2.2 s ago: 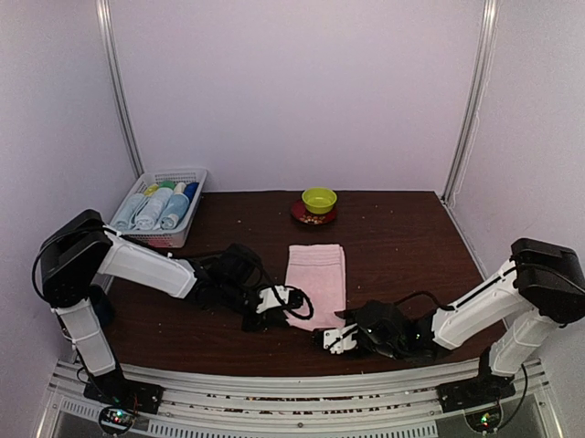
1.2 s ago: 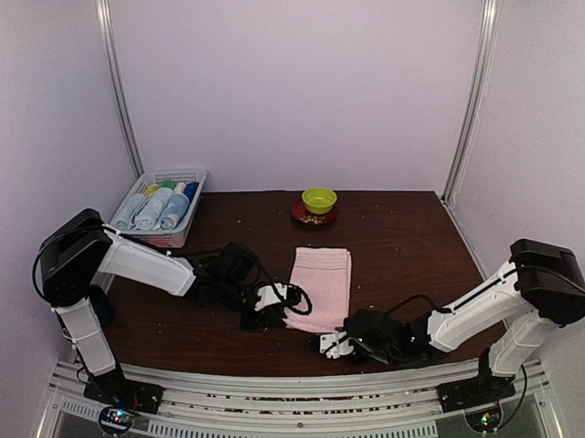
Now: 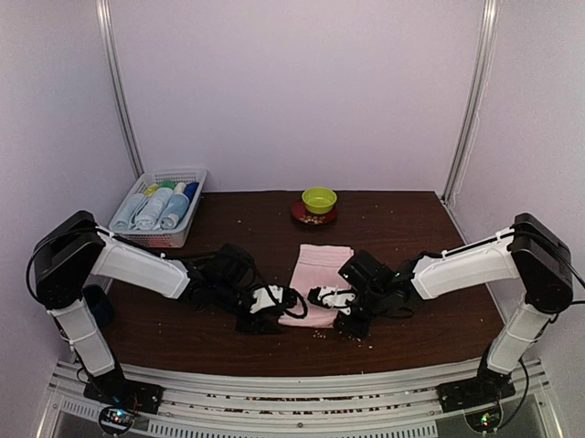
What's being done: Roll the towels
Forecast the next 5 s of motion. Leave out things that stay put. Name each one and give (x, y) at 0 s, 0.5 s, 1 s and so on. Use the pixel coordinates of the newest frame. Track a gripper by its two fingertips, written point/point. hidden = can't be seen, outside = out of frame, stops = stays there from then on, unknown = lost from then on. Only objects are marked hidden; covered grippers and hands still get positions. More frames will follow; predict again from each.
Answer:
pink towel: (320, 286) (321, 285) (324, 280) (329, 278) (329, 278) (330, 278) (330, 278) (330, 278) (330, 278) (332, 273) (332, 272)
left gripper: (283, 330)/(282, 318) (293, 315)/(291, 307) (297, 307)/(295, 301) (300, 298)/(297, 295) (285, 286)/(281, 281) (303, 301)/(300, 292) (310, 309)/(307, 301) (309, 310)/(306, 302) (312, 297)/(308, 293) stops
right gripper: (335, 328)/(335, 320) (335, 325)/(340, 321) (337, 320)/(342, 317) (337, 318)/(342, 316) (337, 318)/(342, 316) (337, 318)/(342, 316) (337, 318)/(342, 316) (337, 318)/(342, 316) (337, 318)/(342, 316) (336, 312)/(342, 317) (364, 275)/(380, 286)

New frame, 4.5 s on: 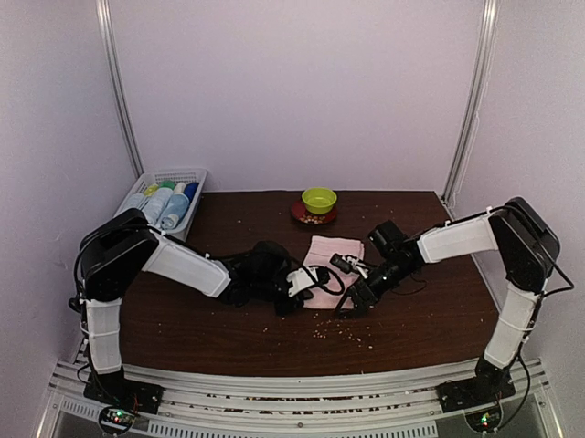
right gripper: (335, 312)/(342, 317) (365, 272)/(383, 284) (378, 265)/(394, 288) (356, 309)/(358, 323) (346, 303)/(349, 313) (346, 299)/(352, 306) (361, 284)/(369, 294) (377, 269)/(386, 283) (360, 304)/(364, 322) (356, 298)/(353, 321) (348, 291)/(343, 313)

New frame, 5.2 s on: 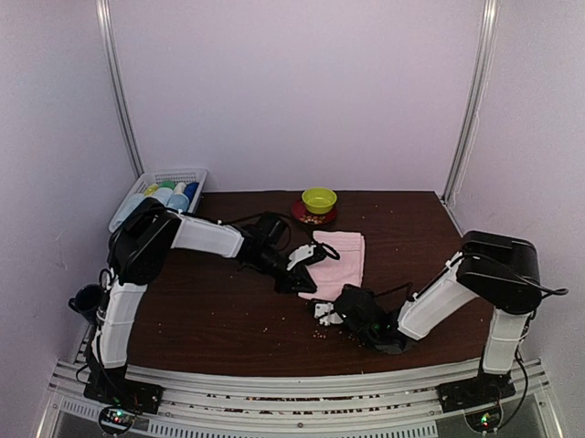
pink towel: (335, 266) (333, 266) (328, 267) (321, 273) stops
left gripper: (316, 291)/(314, 287) (309, 296)/(311, 286) (283, 299)/(278, 295) (277, 303)/(274, 298) (277, 312)/(275, 308) (291, 305)/(288, 295) (292, 309)/(288, 289) (292, 312)/(290, 284) (293, 308)/(296, 281) (294, 309)/(294, 286) (295, 308)/(293, 290)
right gripper: (345, 288)/(339, 308) (340, 287)/(335, 306) (333, 295)/(332, 313) (323, 307)/(324, 316) (319, 311)/(324, 311) (320, 311)/(325, 310) (323, 312)/(327, 311) (324, 313)/(329, 312) (324, 313)/(329, 312) (324, 313)/(329, 312) (332, 309)/(336, 311)

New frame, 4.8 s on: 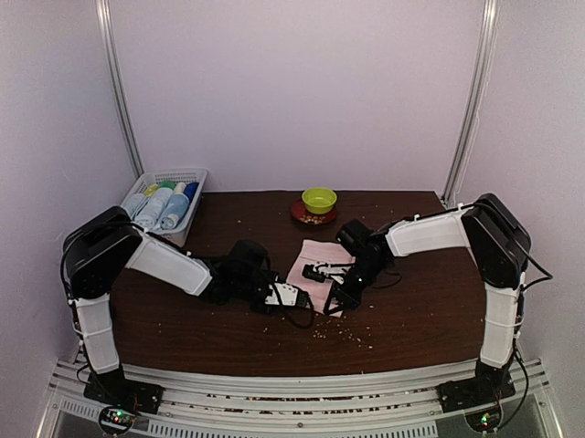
left gripper: (292, 309)/(290, 287) (300, 307)/(297, 295) (304, 306)/(302, 295) (305, 307)/(302, 291) (303, 307)/(300, 293) (303, 307)/(300, 292) (303, 307)/(300, 292) (302, 306)/(299, 291) (293, 308)/(288, 298) (261, 303)/(259, 285) (260, 307)/(261, 268)
right gripper: (324, 313)/(329, 312) (343, 304)/(346, 309) (358, 298)/(366, 308) (365, 295)/(377, 308) (354, 303)/(358, 320) (338, 304)/(344, 328) (331, 300)/(336, 325) (329, 295)/(331, 316) (328, 297)/(332, 316) (327, 298)/(330, 308) (320, 293)/(324, 295)

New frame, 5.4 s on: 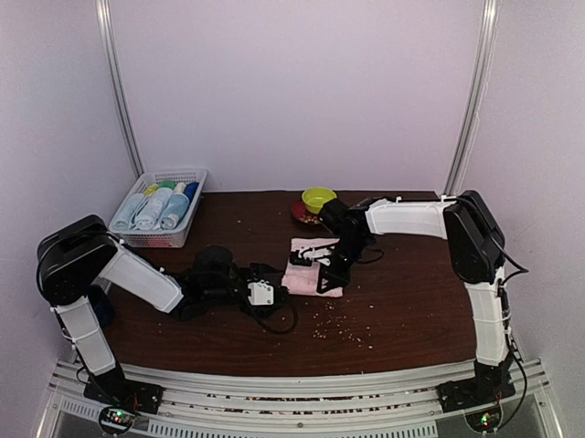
left gripper: (285, 304)/(282, 272) (292, 302)/(292, 275) (294, 301)/(292, 276) (293, 303)/(291, 282) (292, 305)/(290, 288) (292, 305)/(289, 290) (293, 304)/(289, 290) (294, 303)/(290, 289) (294, 302)/(289, 287) (292, 299)/(288, 284) (282, 297)/(279, 285)
right gripper: (317, 291)/(322, 292) (319, 290)/(324, 291) (320, 290)/(324, 291) (328, 289)/(333, 290) (337, 286)/(342, 289) (345, 276)/(356, 288) (343, 276)/(354, 295) (333, 284)/(340, 308) (326, 288)/(330, 313) (321, 286)/(326, 309) (320, 290)/(324, 306)

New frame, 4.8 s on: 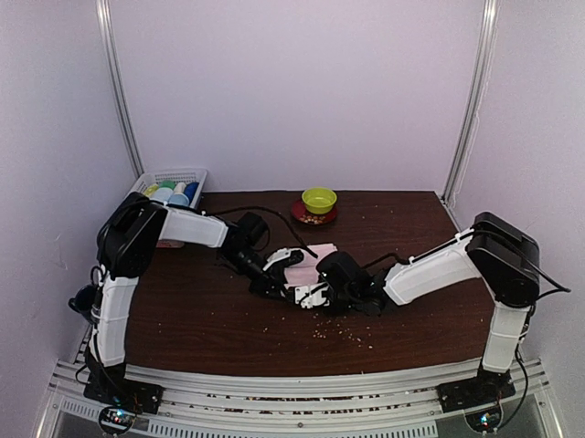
pink towel: (310, 271) (307, 273) (307, 271) (312, 273) (315, 277) (316, 278) (319, 278) (324, 278) stops
left gripper: (291, 297)/(286, 283) (273, 295)/(270, 287) (270, 295)/(268, 285) (281, 301)/(282, 280) (289, 306)/(289, 279) (293, 309)/(293, 282) (299, 305)/(298, 284) (305, 299)/(303, 287) (311, 291)/(309, 282) (310, 288)/(308, 277) (310, 287)/(307, 276)
right gripper: (320, 285)/(324, 306) (318, 291)/(323, 301) (311, 287)/(317, 290) (313, 288)/(317, 289) (317, 292)/(321, 293) (318, 293)/(321, 294) (323, 292)/(328, 293) (342, 286)/(349, 287) (353, 291)/(365, 303) (356, 283)/(358, 310) (348, 280)/(346, 314)

